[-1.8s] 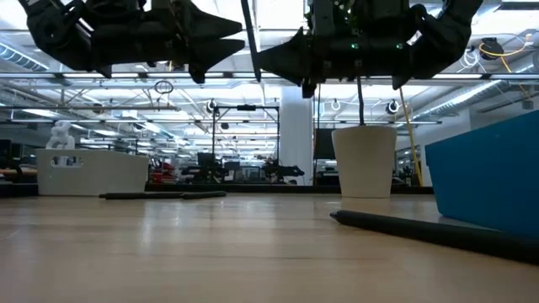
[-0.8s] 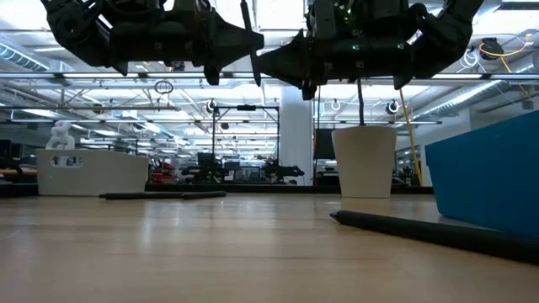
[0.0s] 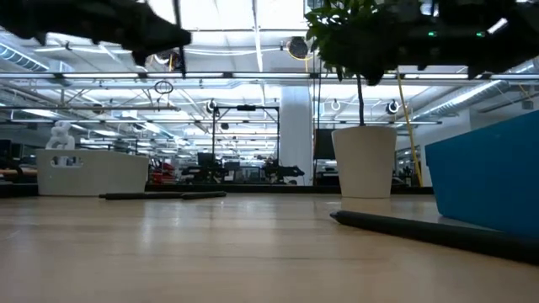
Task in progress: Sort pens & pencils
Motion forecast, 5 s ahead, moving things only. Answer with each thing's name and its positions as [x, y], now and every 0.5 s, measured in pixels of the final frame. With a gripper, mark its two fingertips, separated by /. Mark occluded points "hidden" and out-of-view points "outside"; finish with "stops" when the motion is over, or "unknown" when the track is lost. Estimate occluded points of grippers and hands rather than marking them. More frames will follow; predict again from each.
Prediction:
black pen: [180, 35] [158, 46] [141, 77] [116, 109] hidden hidden hidden hidden hidden hidden hidden
robot's left gripper: [193, 39]/[193, 37] [172, 44]/[172, 41] [154, 102]/[156, 101] [115, 137]/[117, 137] [97, 165]/[104, 167] [119, 145]/[135, 142] [163, 118]/[169, 109] [174, 167]/[179, 166] [168, 185]/[171, 187] [162, 194]/[165, 195] [156, 201]/[159, 203]
robot's right gripper: [325, 35]/[324, 51] [347, 23]/[344, 39] [348, 21]/[344, 38] stops

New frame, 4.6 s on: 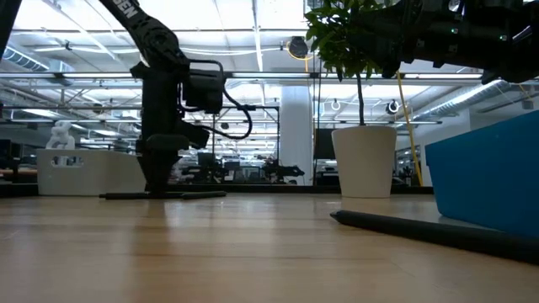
black pen: [143, 196] [148, 193] [154, 190] [173, 161] [207, 81] [211, 34] [201, 54] [183, 69] [120, 106] hidden hidden
robot's left gripper: [157, 197]/[159, 199] [157, 201]/[159, 202] [159, 200]/[160, 201] [175, 177]/[175, 177] [221, 70]/[222, 69] [211, 34]/[211, 32] [206, 42]/[206, 40] [194, 65]/[194, 64] [127, 100]/[128, 100] [94, 145]/[96, 145] [94, 154]/[104, 156]
robot's right gripper: [348, 18]/[345, 35] [348, 18]/[345, 35] [348, 18]/[345, 35] [348, 19]/[344, 36] [347, 22]/[344, 38] [345, 41]/[342, 56] [319, 63]/[317, 73] stops

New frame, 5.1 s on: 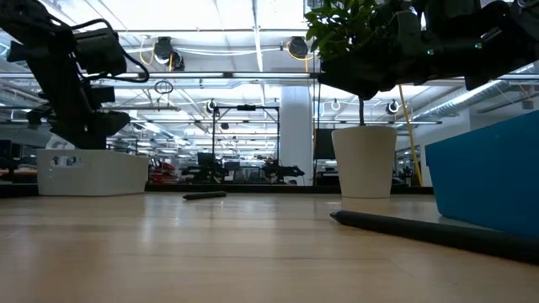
black pen: [205, 195] [205, 195] [205, 195] [205, 195] [205, 195] [205, 195] [205, 195] [205, 195] [200, 192] [193, 188] [213, 125]
robot's left gripper: [93, 154]/[105, 156] [124, 127]/[136, 127] [196, 39]/[194, 27] [206, 67]/[204, 57] [206, 67]/[204, 57] [203, 113]/[211, 104] [204, 167]/[217, 166] [200, 198]/[214, 199] [204, 202]/[207, 202] [193, 189]/[194, 190] [216, 130]/[217, 130]
robot's right gripper: [320, 66]/[317, 77] [320, 67]/[318, 78] [319, 62]/[317, 74] [319, 54]/[317, 66] [319, 54]/[317, 66] [319, 50]/[316, 62] [319, 52]/[317, 65] [319, 53]/[317, 66] stops

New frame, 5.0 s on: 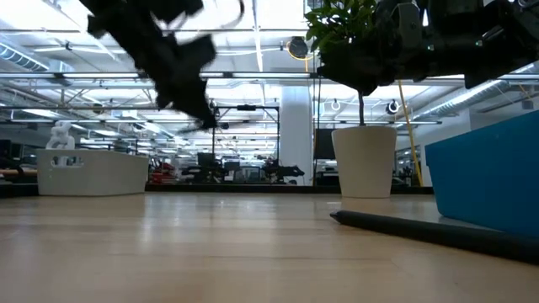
black pen: [213, 125] [201, 42] [178, 28] [177, 32] [175, 46] [173, 68] [132, 100] [113, 126] hidden hidden hidden
robot's left gripper: [216, 130]/[217, 130] [206, 19]/[206, 18] [177, 34]/[177, 32] [178, 35]/[177, 34] [178, 35]/[177, 34] [174, 68]/[175, 68] [133, 95]/[134, 95] [115, 127]/[117, 127] [91, 150]/[94, 150] [97, 149]/[104, 151] [119, 145]/[126, 145]
robot's right gripper: [320, 57]/[317, 69] [320, 51]/[317, 64] [323, 29]/[318, 42] [323, 32]/[318, 45] [323, 32]/[318, 45] [323, 33]/[318, 46] [323, 37]/[318, 51] [323, 41]/[318, 55] stops

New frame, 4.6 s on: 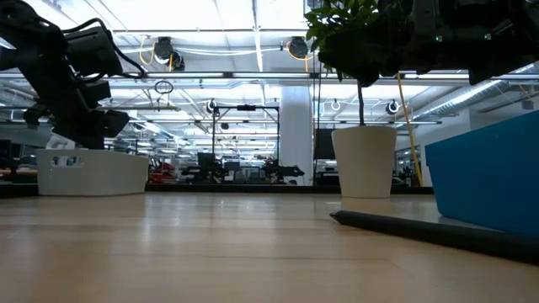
robot's left gripper: [97, 149]/[104, 150] [139, 136]/[145, 135] [185, 53]/[185, 53] [184, 19]/[183, 19] [189, 32]/[189, 32] [189, 33]/[188, 32] [189, 39]/[187, 34] [191, 48]/[184, 25] [190, 53]/[182, 28] [189, 49]/[184, 33] [192, 70]/[188, 51]
robot's right gripper: [323, 42]/[318, 56] [323, 42]/[318, 56] [323, 41]/[318, 55] [322, 38]/[318, 51] [319, 46]/[318, 52] [318, 49]/[318, 49] stops

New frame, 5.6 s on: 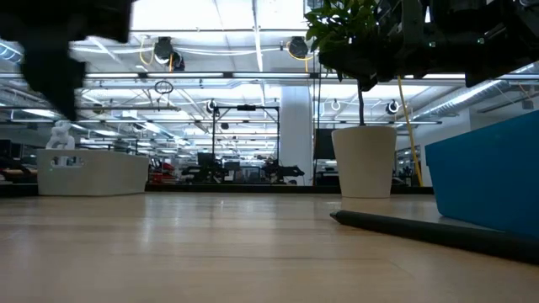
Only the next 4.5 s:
black click pen: hidden hidden hidden hidden hidden [71, 114] [193, 67] [241, 47] [219, 53] [211, 56]
robot's left gripper: [79, 119]/[73, 93] outside outside outside outside [16, 141]/[14, 140] [231, 59]/[232, 58] [244, 48]/[245, 47] [215, 51]/[215, 49] [215, 51]/[215, 50]
robot's right gripper: [318, 58]/[318, 58] [318, 59]/[318, 59] [318, 61]/[318, 61] [319, 62]/[319, 62] [319, 62]/[319, 62] [319, 62]/[319, 62] [319, 65]/[319, 65] [319, 69]/[319, 69] [324, 52]/[324, 52] [324, 52]/[324, 52]

